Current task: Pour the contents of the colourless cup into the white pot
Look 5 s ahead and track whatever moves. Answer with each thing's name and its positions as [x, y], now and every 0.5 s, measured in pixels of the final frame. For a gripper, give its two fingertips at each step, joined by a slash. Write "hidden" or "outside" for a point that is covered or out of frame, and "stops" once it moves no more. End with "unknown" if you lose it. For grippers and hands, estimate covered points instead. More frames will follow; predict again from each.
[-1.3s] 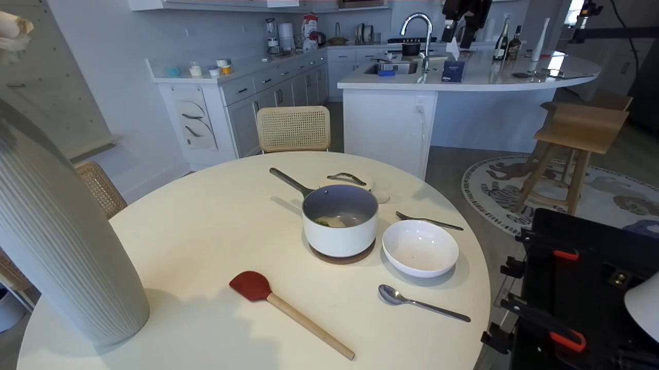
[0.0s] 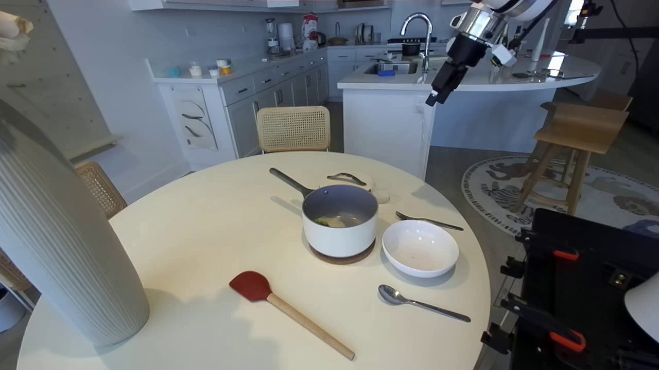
gripper: [439, 102]/[429, 105] [433, 106]/[424, 110] [432, 106]/[424, 111] [433, 112]/[428, 120] [444, 127]/[442, 138] [443, 140]/[443, 150] [437, 133]/[437, 145] [416, 159]/[416, 171] [410, 173]/[410, 186] [408, 176]/[409, 189] [403, 178]/[404, 191]

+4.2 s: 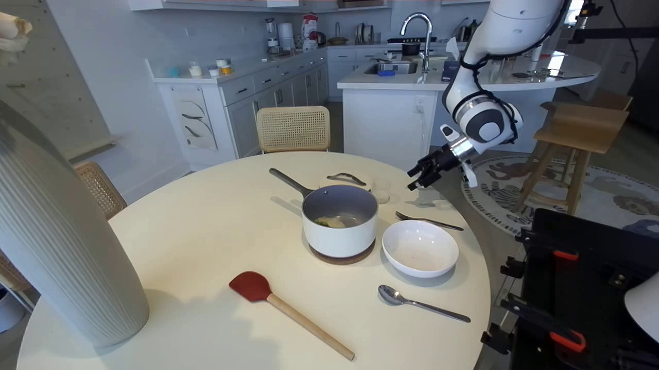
colourless plastic cup: [381, 191] [381, 191] [381, 191] [381, 191] [381, 191] [381, 191] [381, 191] [380, 190] [380, 187] [383, 176] [384, 167]
gripper: [410, 176]/[410, 189] [407, 177]/[408, 190] [401, 178]/[402, 192] [391, 178]/[394, 193] [385, 183]/[387, 198] [384, 184]/[387, 199] [382, 184]/[385, 199] [380, 190]/[382, 200] [379, 189]/[381, 199] [383, 172]/[384, 183] [390, 165]/[392, 177]

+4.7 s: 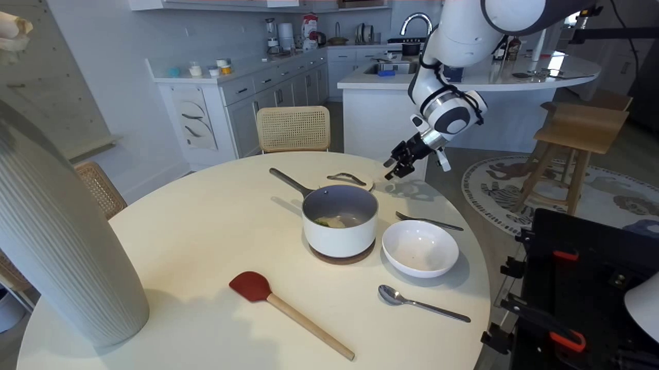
colourless plastic cup: [386, 169] [382, 165] [379, 162] [373, 157] [369, 155] [367, 157] [366, 157] [359, 157] [344, 154] [338, 149] [333, 144]
gripper: [386, 167]/[388, 178] [391, 167]/[394, 179] [383, 166]/[387, 178] [374, 156]/[377, 168] [371, 155]/[374, 167] [368, 157]/[372, 170] [368, 157]/[372, 170] [362, 156]/[367, 168] [343, 153]/[351, 167] [336, 149]/[345, 164] [333, 147]/[343, 163]

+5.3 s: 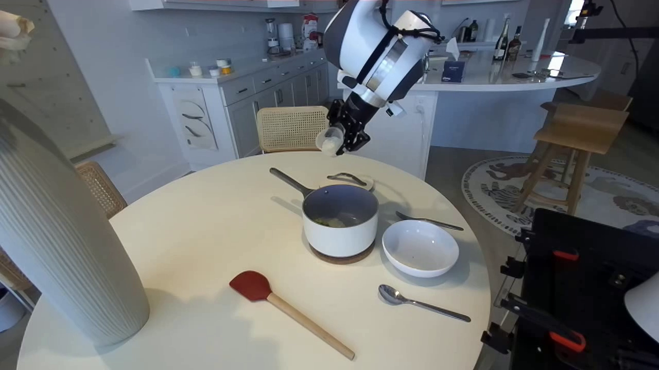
colourless plastic cup: [329, 141] [329, 146] [329, 151] [327, 153] [325, 150] [321, 145] [314, 133] [308, 122] [304, 115] [307, 121] [309, 126]
gripper: [329, 137]/[339, 153] [319, 142]/[332, 158] [322, 147]/[335, 162] [324, 152]/[339, 167] [323, 147]/[339, 160] [315, 140]/[331, 153] [305, 126]/[321, 140] [297, 106]/[314, 121] [300, 111]/[316, 128] [302, 116]/[318, 132] [303, 117]/[319, 133]

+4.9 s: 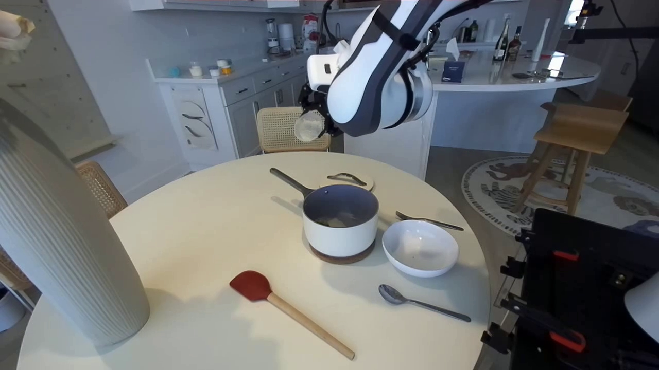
colourless plastic cup: [310, 126] [306, 124] [303, 121] [301, 121] [307, 128] [313, 134] [319, 141] [323, 147] [328, 153] [334, 136] [343, 147]
gripper: [302, 117]/[319, 133] [302, 113]/[319, 129] [285, 94]/[305, 110] [294, 109]/[315, 122] [316, 121]/[336, 132] [306, 119]/[328, 129] [304, 129]/[326, 137] [309, 141]/[331, 146] [314, 148]/[336, 152] [320, 125]/[343, 129] [328, 138]/[350, 142]

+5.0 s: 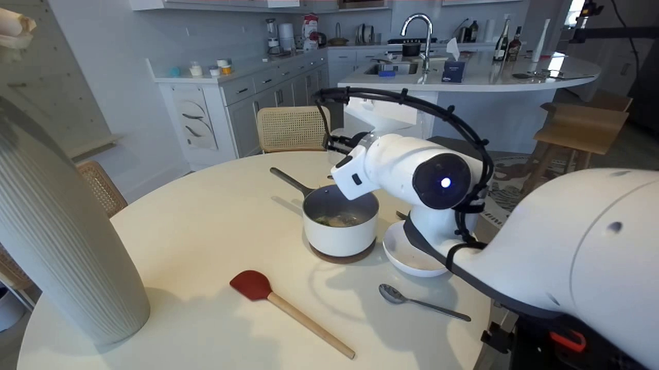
colourless plastic cup: [343, 147] [342, 161] [334, 139] [327, 134] [320, 129] [337, 126] [345, 123] [347, 129] [354, 127] [363, 119] [370, 121]
gripper: [328, 138]/[350, 142] [329, 153]/[349, 160] [317, 135]/[335, 145] [319, 125]/[335, 138] [313, 123]/[328, 140] [332, 121]/[346, 137] [340, 118]/[355, 133] [339, 124]/[354, 139] [352, 127]/[364, 138] [366, 118]/[376, 127] [372, 119]/[380, 128]

